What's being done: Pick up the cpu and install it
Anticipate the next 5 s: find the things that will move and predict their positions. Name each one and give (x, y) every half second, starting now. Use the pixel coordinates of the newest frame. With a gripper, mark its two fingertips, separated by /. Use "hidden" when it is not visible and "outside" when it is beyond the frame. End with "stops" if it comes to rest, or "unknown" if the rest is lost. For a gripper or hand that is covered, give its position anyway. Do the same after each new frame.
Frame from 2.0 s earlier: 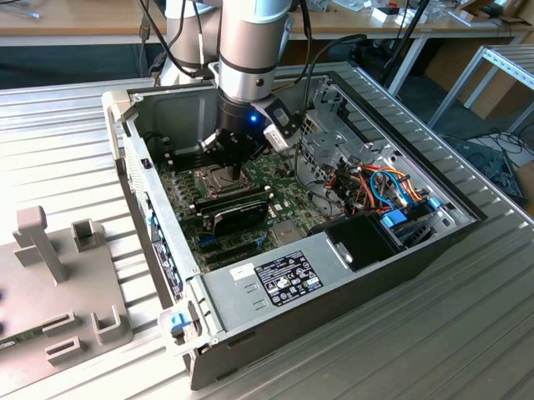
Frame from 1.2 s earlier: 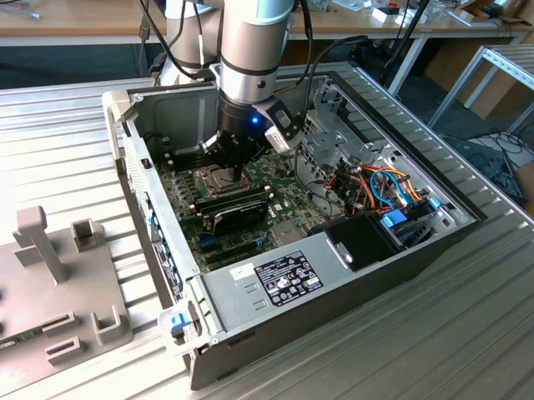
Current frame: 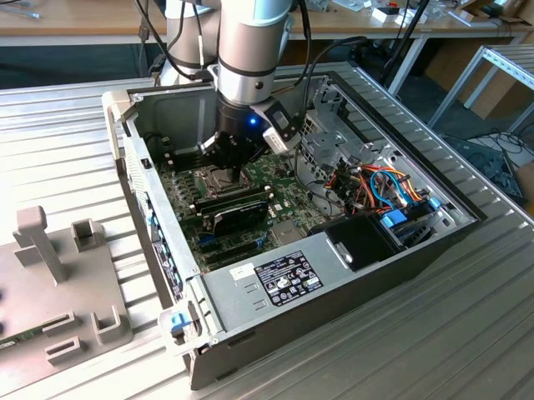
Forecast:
gripper: (235, 176)/(235, 176) (234, 178)/(233, 178) (231, 181)/(231, 181) (231, 183)/(230, 183) (230, 184)/(230, 184) (230, 184)/(230, 184) (230, 184)/(230, 184) (230, 184)/(230, 184) (229, 185)/(229, 185) (227, 186)/(227, 186) (225, 186)/(225, 186)

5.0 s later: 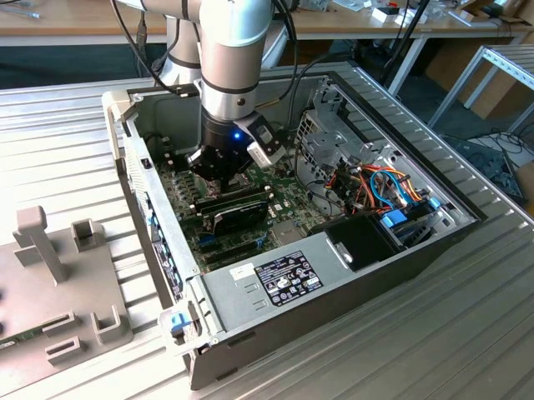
gripper: (225, 186)/(225, 186) (222, 187)/(222, 187) (222, 187)/(221, 187) (222, 187)/(221, 187) (221, 187)/(221, 187) (221, 187)/(221, 187) (220, 187)/(220, 188) (219, 188)/(219, 188) (216, 189)/(215, 189) stops

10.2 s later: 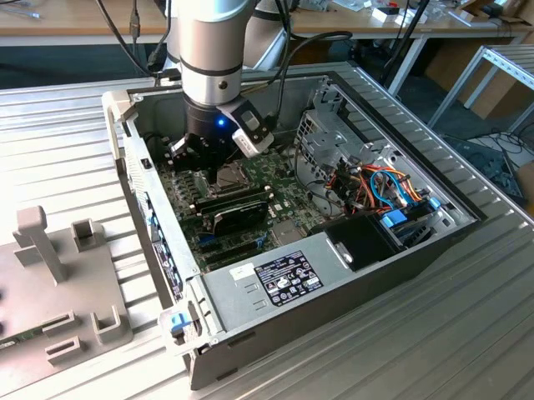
gripper: (213, 178)/(213, 178) (213, 178)/(213, 178) (214, 177)/(214, 177) (217, 175)/(217, 175) (221, 173)/(221, 173) (225, 172)/(224, 172) (225, 172)/(225, 172) (226, 170)/(226, 170) (228, 171)/(228, 171) stops

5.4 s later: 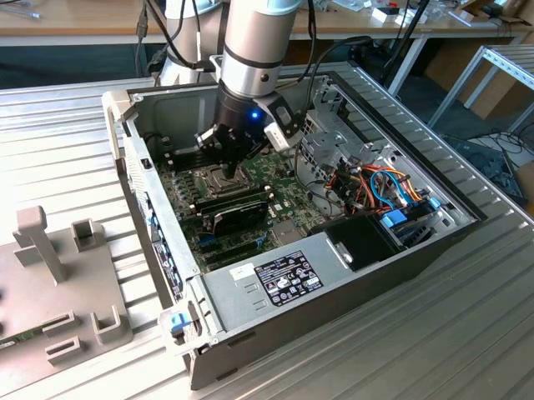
gripper: (230, 173)/(230, 173) (231, 174)/(230, 174) (228, 174)/(228, 175) (226, 176)/(225, 176) (227, 178)/(227, 178) (227, 178)/(227, 178) (227, 178)/(226, 178) (225, 179)/(225, 179) (224, 179)/(224, 179) stops

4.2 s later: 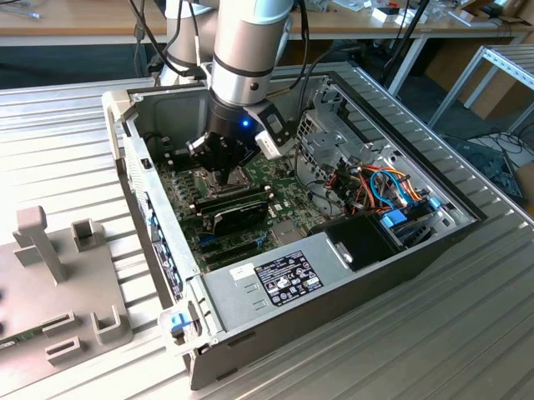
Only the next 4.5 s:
gripper: (224, 179)/(223, 179) (222, 181)/(221, 181) (221, 182)/(221, 182) (219, 183)/(219, 183) (219, 186)/(218, 186) (219, 187)/(218, 187) (216, 188)/(216, 188) (215, 191)/(215, 191) stops

